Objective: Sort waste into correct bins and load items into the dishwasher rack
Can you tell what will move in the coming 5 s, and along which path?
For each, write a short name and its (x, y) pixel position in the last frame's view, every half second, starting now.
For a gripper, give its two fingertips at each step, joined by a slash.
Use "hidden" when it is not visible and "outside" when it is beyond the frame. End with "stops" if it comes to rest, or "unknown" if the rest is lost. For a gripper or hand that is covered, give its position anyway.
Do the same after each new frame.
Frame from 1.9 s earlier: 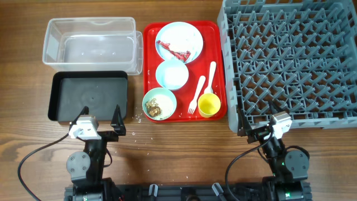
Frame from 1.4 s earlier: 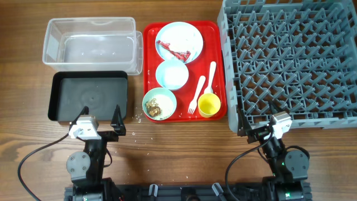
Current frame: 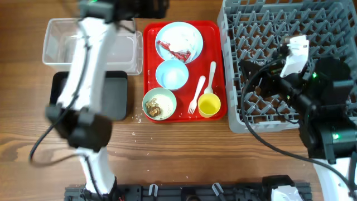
red wrapper: (174, 52) (175, 53) (167, 54) (123, 58) (105, 60) (105, 60) (105, 60) hidden hidden hidden (105, 60)
crumpled white napkin: (181, 40) (176, 43) (164, 46) (124, 48) (108, 48) (109, 48) (110, 48) hidden (110, 47) stops
yellow cup: (209, 105) (209, 105) (209, 105) (209, 105) (208, 101) (206, 95) (204, 89) (201, 61) (203, 51) (254, 68) (251, 100)
robot's left gripper: (142, 1)/(170, 3) (167, 46)/(191, 44) (170, 28)/(170, 28) (95, 45)/(104, 40) (133, 45)/(155, 42) (192, 94)/(207, 97) (202, 102)/(202, 102) (188, 56)/(188, 56) (195, 60)/(196, 59) (165, 67)/(176, 66) (159, 65)/(170, 65)
robot's right gripper: (241, 62)/(272, 54) (238, 72)/(267, 66) (238, 73)/(266, 68) (237, 73)/(266, 68) (237, 73)/(266, 68) (268, 64)/(300, 66) (262, 64)/(289, 66) (222, 60)/(223, 50) (208, 62)/(208, 53) (264, 86)/(281, 91) (244, 101)/(270, 105)

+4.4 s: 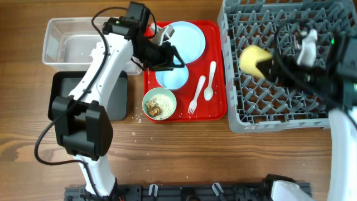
yellow cup: (255, 61) (252, 94) (250, 113) stops
green bowl: (160, 104) (160, 104) (160, 104) (152, 103) (123, 96) (102, 85) (105, 78) (133, 86) (162, 94) (168, 105) (168, 104)
rice and food scraps: (158, 107) (158, 107) (159, 108) (151, 107) (121, 101) (100, 99) (98, 102) stops
robot's left gripper: (174, 68)/(184, 66) (159, 65)/(171, 65) (173, 97)/(185, 96) (175, 105)/(175, 105) (133, 85)/(133, 85) (105, 79)/(105, 79) (88, 68)/(87, 68) (94, 75)/(94, 75) (174, 89)/(174, 89) (173, 105)/(188, 106) (113, 74)/(130, 66)
robot's right gripper: (258, 67)/(272, 71) (247, 103)/(268, 106) (248, 70)/(279, 74) (248, 81)/(276, 84) (249, 84)/(282, 85) (248, 83)/(280, 84) (248, 83)/(280, 83) (248, 84)/(280, 84) (248, 84)/(280, 84) (240, 67)/(271, 67) (176, 102)/(189, 98)

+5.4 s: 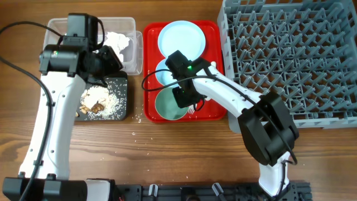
green bowl: (171, 104) (244, 30) (260, 10) (240, 24) (239, 27) stops
light blue bowl: (172, 75) (172, 75) (172, 75) (172, 75) (172, 75) (173, 77) (204, 68) (261, 48) (262, 55) (250, 61) (245, 66)
robot's left gripper: (100, 73)/(117, 64) (90, 77)/(117, 61) stops
robot's right gripper: (187, 102)/(188, 102) (274, 31)/(274, 32) (270, 10)/(270, 10) (230, 23)/(245, 19) (187, 69)/(203, 67) (185, 76)/(188, 76) (203, 64)/(203, 64) (296, 47)/(296, 47) (266, 51)/(266, 51) (226, 62)/(240, 55) (192, 48)/(203, 51)

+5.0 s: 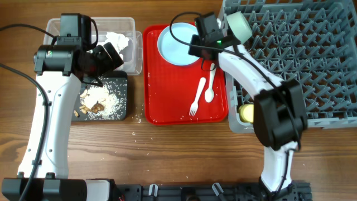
light blue plate: (181, 44) (200, 44) (236, 46) (271, 47) (276, 44) stops
white plastic fork: (197, 97) (197, 97) (197, 97) (197, 97) (197, 97) (198, 96) (216, 94) (270, 91) (275, 90) stops
white plastic spoon: (211, 83) (211, 83) (211, 83) (211, 83) (211, 83) hidden hidden (211, 83) (211, 83) (211, 83) (205, 74)
robot's right gripper: (192, 46)/(204, 49) (200, 58)/(200, 58) (305, 20)/(305, 20) (289, 30)/(300, 24) (200, 75)/(221, 75) (194, 100)/(201, 100) (204, 95)/(204, 95) (275, 81)/(287, 91) (197, 85)/(212, 83) (206, 94)/(217, 94) (210, 92)/(211, 92)

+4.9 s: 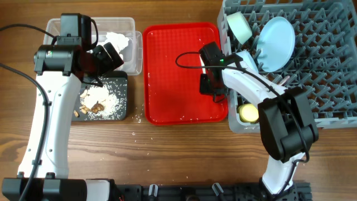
white plastic spoon: (205, 74) (228, 79) (277, 89) stops
robot's left gripper: (90, 77)/(117, 60) (90, 77)/(117, 60) (90, 77)/(117, 60) (90, 77)/(117, 60) (90, 77)/(117, 60) (90, 77)/(117, 60) (78, 64)/(107, 52) (83, 103)/(111, 98) (89, 109)/(115, 104) stops
robot's right gripper: (210, 91)/(211, 92) (226, 78)/(226, 78) (265, 90)/(275, 96) (285, 93)/(320, 97) (245, 106)/(273, 100) stops

